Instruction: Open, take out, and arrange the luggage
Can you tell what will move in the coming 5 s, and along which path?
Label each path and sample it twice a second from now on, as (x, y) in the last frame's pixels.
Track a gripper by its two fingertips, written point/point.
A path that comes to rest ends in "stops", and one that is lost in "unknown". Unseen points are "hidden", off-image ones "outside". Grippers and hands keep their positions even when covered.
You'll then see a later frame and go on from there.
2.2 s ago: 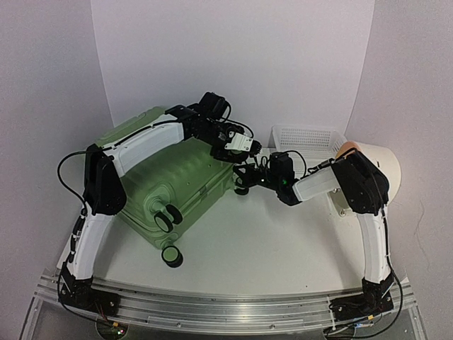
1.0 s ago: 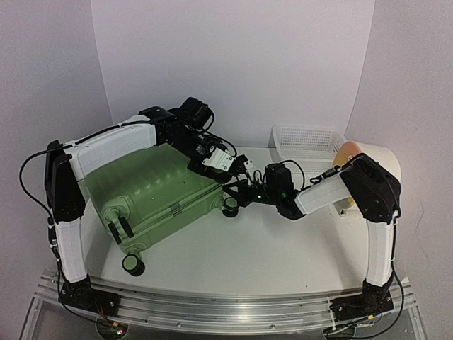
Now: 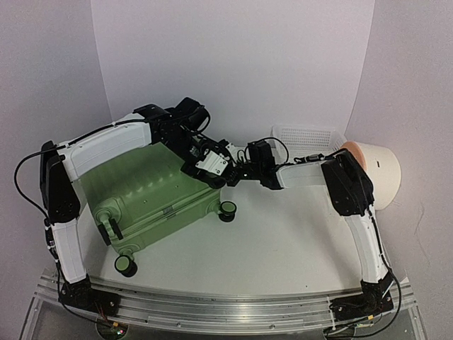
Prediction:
green suitcase: (146, 184) (144, 181) (144, 181) (144, 181) (144, 181) (148, 179) (157, 174) (165, 169) stops
robot's left gripper: (225, 170)/(216, 185) (220, 163)/(212, 178) (221, 163)/(213, 179) (220, 125)/(211, 160) (131, 103)/(141, 130) (90, 114)/(105, 136) (90, 104)/(106, 126) (95, 114)/(109, 134) (85, 130)/(100, 141) (84, 117)/(101, 130) (90, 114)/(104, 129)
robot's right gripper: (215, 170)/(215, 170) (209, 164)/(209, 164) (243, 159)/(254, 152) (232, 155)/(253, 148) (206, 161)/(227, 153) (205, 172)/(217, 166) (224, 160)/(234, 154) (235, 139)/(242, 133) (255, 140)/(273, 133) (195, 179)/(213, 160) (183, 206)/(201, 187)

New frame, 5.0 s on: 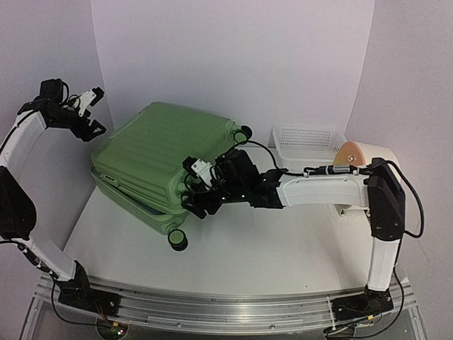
green suitcase: (167, 166) (167, 166) (166, 162) (164, 157) (162, 150) (163, 147) (164, 146) (165, 146) (165, 146) (165, 146) (169, 139)
gray folded shirt: hidden hidden hidden (162, 157) (162, 157) (167, 157) (172, 157) stops
purple folded shirt: hidden hidden (166, 169) (165, 166) (165, 165) (170, 165) (174, 165) stops
robot's left gripper: (90, 115)/(104, 130) (97, 119)/(108, 137) (111, 129)/(111, 153) (141, 182)/(129, 214) (150, 196)/(141, 217) (166, 215)/(165, 217) (186, 198)/(184, 216) (189, 162)/(181, 191) (153, 94)/(164, 123) (146, 84)/(147, 85) (164, 55)/(164, 56)
robot's right gripper: (183, 205)/(198, 188) (182, 201)/(190, 192) (174, 159)/(184, 151) (167, 116)/(178, 109) (173, 89)/(184, 81) (186, 83)/(196, 75) (192, 85)/(202, 78) (197, 83)/(206, 77) (198, 86)/(207, 80) (200, 86)/(209, 81) (243, 115)/(266, 119)

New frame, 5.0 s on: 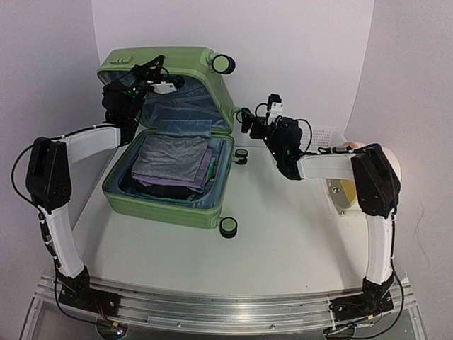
white plastic basket: (311, 149) (311, 149) (311, 149) (311, 149) (311, 149) (311, 149) (311, 149) (308, 151) (305, 152) (291, 156) (279, 166)
robot's left gripper: (161, 58)/(161, 59) (173, 51)/(173, 52) (170, 49)/(177, 65) (158, 42)/(168, 59) (155, 48)/(165, 65) (163, 63)/(172, 86) (164, 86)/(176, 113) (168, 133)/(179, 157) (167, 132)/(179, 157) (168, 133)/(179, 158) (170, 139)/(179, 164)
robot's right gripper: (242, 112)/(265, 114) (226, 162)/(236, 167) (221, 173)/(228, 177) (222, 174)/(227, 176) (220, 178)/(228, 180) (213, 177)/(230, 180) (245, 129)/(270, 132) (271, 158)/(287, 153) (269, 159)/(274, 157) (253, 154)/(258, 152) (235, 157)/(240, 156)

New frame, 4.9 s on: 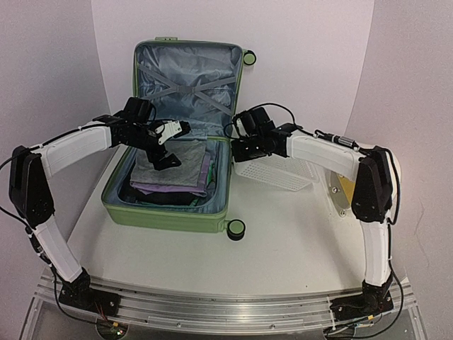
white plastic basket: (278, 164) (286, 179) (286, 185) (283, 185) (283, 185) (283, 186) (285, 190) (281, 192) stops
robot's left gripper: (170, 139)/(179, 164) (170, 144)/(178, 169) (170, 145)/(178, 170) (169, 145)/(178, 170) (161, 144)/(177, 158) (155, 150)/(173, 160) (154, 149)/(172, 160) (148, 147)/(167, 156) (126, 151)/(144, 150) (133, 161)/(148, 157) (140, 166)/(151, 162)
robot's right gripper: (235, 153)/(240, 152) (238, 177)/(244, 176) (235, 189)/(243, 189) (229, 195)/(244, 195) (266, 169)/(284, 173) (265, 201)/(281, 203) (257, 196)/(272, 199) (238, 199)/(253, 201) (216, 146)/(232, 150) (195, 168)/(205, 172) (189, 168)/(198, 172)

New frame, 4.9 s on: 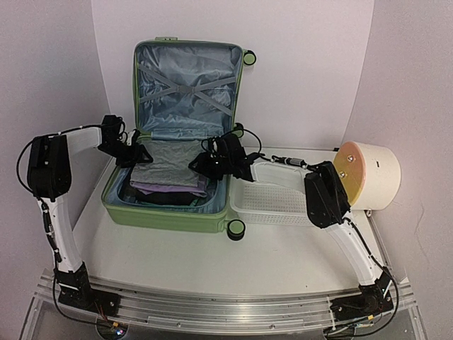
gray folded shirt: (169, 163) (168, 162) (168, 162) (167, 161) (167, 160) (167, 160) (167, 160) (167, 160) (167, 160) (168, 154) (186, 141)
robot's left gripper: (139, 165)/(151, 161) (142, 166)/(151, 162) (139, 159)/(149, 157) (145, 162)/(146, 161) (144, 152)/(145, 152) (144, 152)/(144, 151) (144, 152)/(144, 152) (144, 152)/(144, 151) (144, 152)/(144, 151) (145, 151)/(145, 151) (159, 135)/(160, 135)
robot's right gripper: (189, 167)/(198, 172) (187, 166)/(192, 170) (184, 161)/(184, 162) (185, 156)/(185, 157) (187, 152)/(188, 152) (192, 165)/(199, 170) (190, 169)/(199, 178) (185, 167)/(192, 176) (182, 163)/(187, 170) (185, 166)/(185, 167) (198, 136)/(199, 136)

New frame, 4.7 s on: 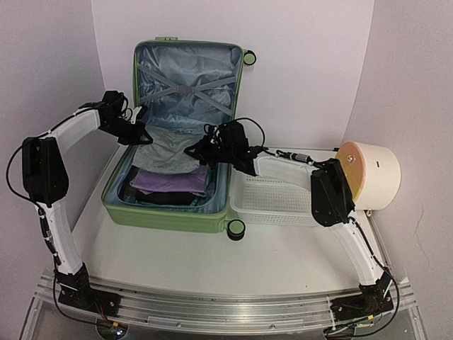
gray folded shirt: (168, 150) (206, 138) (268, 162) (272, 177) (276, 191) stops
robot's left gripper: (149, 142)/(150, 142) (183, 125)/(183, 125) (246, 154)/(247, 155) (253, 181)/(255, 182) (249, 169)/(260, 175) (256, 176)/(259, 178) (256, 182)/(258, 185) (211, 103)/(226, 112) (128, 162)/(143, 158) (136, 176)/(150, 172) (145, 173)/(148, 172)
robot's right gripper: (187, 152)/(188, 153) (222, 139)/(222, 140) (287, 159)/(288, 159) (295, 195)/(297, 196) (300, 180)/(313, 183) (299, 192)/(299, 192) (296, 187)/(299, 187) (254, 127)/(270, 134) (192, 169)/(209, 176) (189, 173)/(205, 180) (189, 173)/(195, 176)

